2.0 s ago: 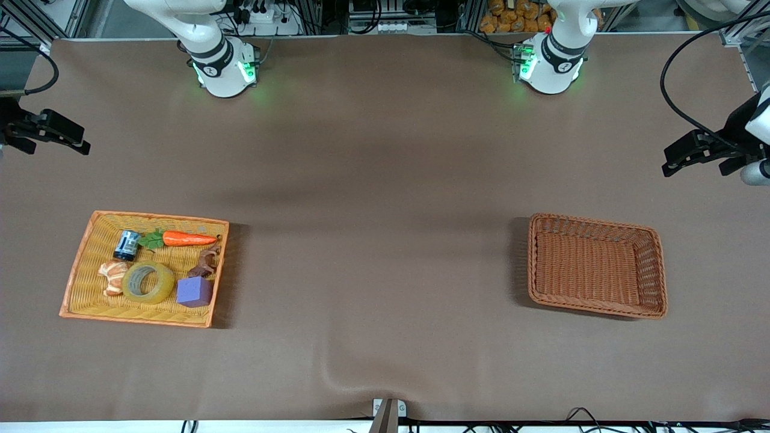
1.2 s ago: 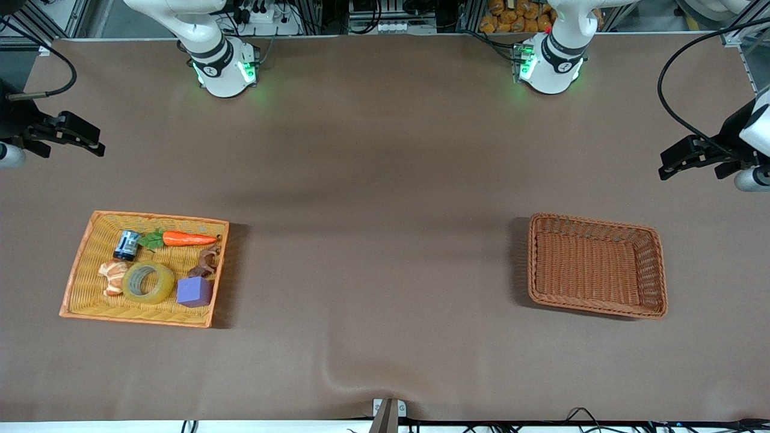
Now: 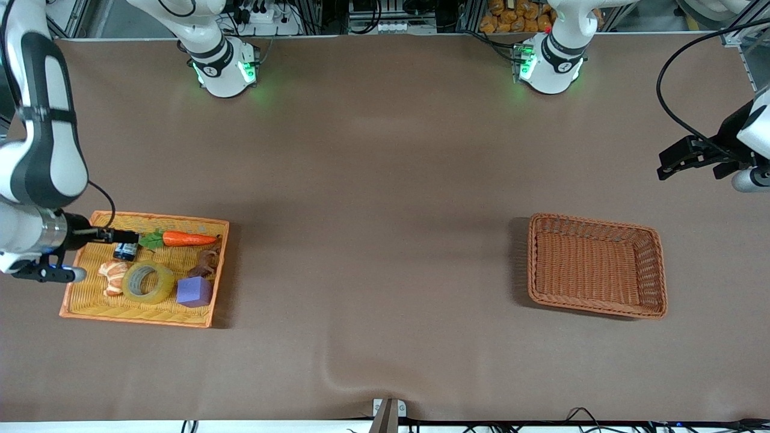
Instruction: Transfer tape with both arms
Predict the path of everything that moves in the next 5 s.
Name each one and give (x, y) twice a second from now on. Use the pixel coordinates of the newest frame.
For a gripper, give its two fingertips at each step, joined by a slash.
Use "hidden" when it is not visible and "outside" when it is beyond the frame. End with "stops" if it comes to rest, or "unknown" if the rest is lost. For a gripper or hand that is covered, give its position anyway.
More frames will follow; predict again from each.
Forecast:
yellow tape roll: (148, 283) (148, 283) (148, 283) (148, 283) (151, 282) (154, 274) (158, 255) (217, 230) (300, 220) (369, 217) (406, 219)
robot's right gripper: (100, 236)/(135, 239) (104, 264)/(137, 267) (114, 265)/(145, 269) (119, 269)/(150, 273) (129, 270)/(142, 272) (128, 272)/(135, 272) (120, 256)/(128, 255) (188, 232)/(194, 231) (272, 228)/(280, 224) (343, 217)/(352, 215) (390, 215)/(398, 215)

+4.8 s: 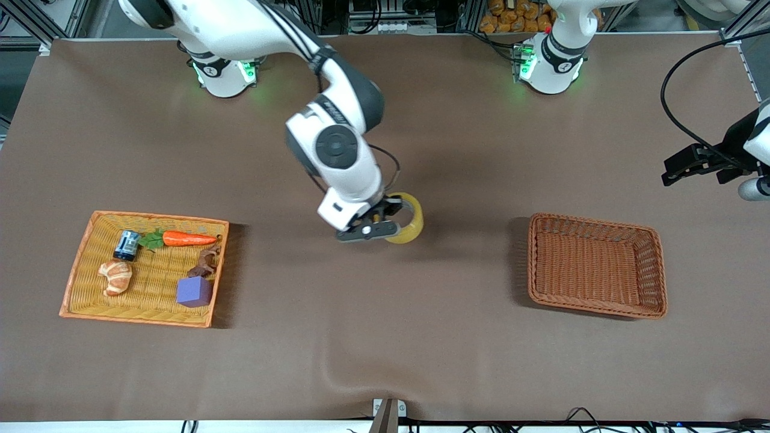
yellow tape roll: (401, 218) (412, 220) (422, 221) (430, 223) stops
robot's left gripper: (667, 181)/(717, 179) (666, 183)/(716, 180) (664, 186)/(714, 184) (664, 186)/(713, 184) (658, 189)/(708, 187) (652, 196)/(700, 193) (594, 206)/(637, 197) (492, 208)/(529, 194) (448, 213)/(476, 195) (439, 211)/(464, 192) (425, 226)/(446, 205)
robot's right gripper: (374, 219)/(382, 217) (402, 214)/(410, 215) (411, 212)/(427, 217) (364, 220)/(399, 228) (246, 220)/(288, 219) (134, 235)/(174, 228) (121, 215)/(161, 209) (96, 201)/(138, 196) (72, 185)/(116, 188) (54, 174)/(100, 175) (58, 174)/(104, 173)

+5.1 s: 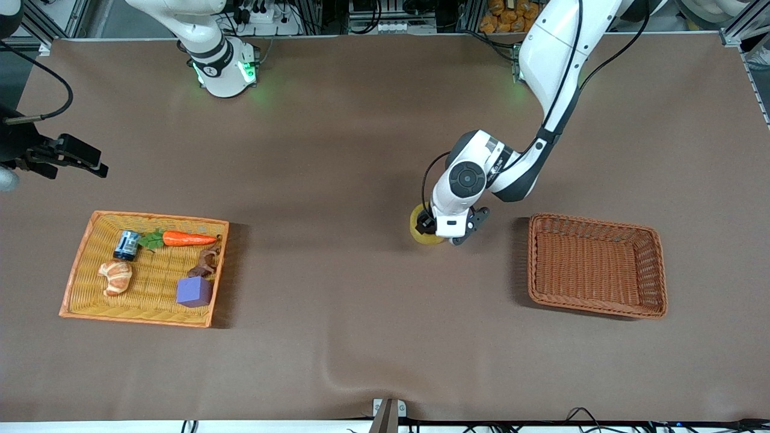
yellow tape roll: (430, 223) (429, 225) (448, 249) (522, 268) (551, 262) (581, 256) (593, 254) stops
robot's left gripper: (424, 226)/(445, 205) (425, 226)/(442, 208) (445, 240)/(450, 235) (549, 260)/(555, 255) (603, 252)/(609, 248) (612, 262)/(635, 253) (661, 261)/(700, 251) (708, 220)/(756, 211) (707, 180)/(759, 172) (702, 180)/(754, 172) (689, 173)/(742, 167)
robot's right gripper: (58, 174)/(105, 173) (61, 172)/(108, 170) (48, 166)/(97, 162) (41, 171)/(90, 163) (41, 169)/(91, 161) (45, 158)/(93, 155) (39, 157)/(88, 155) (39, 155)/(88, 153) stops

